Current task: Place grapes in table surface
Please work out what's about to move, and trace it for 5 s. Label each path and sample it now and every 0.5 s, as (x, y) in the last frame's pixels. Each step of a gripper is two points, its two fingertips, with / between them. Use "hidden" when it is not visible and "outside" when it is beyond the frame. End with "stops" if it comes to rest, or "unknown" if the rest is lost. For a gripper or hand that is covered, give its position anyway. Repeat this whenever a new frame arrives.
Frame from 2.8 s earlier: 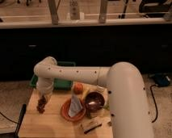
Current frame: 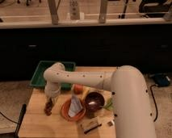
bunch of red grapes: (49, 107) (49, 107) (50, 107) (52, 108) (53, 109) stops
robot's right gripper: (49, 106)/(48, 105) (52, 107)/(46, 104) (56, 108)/(39, 102) stops

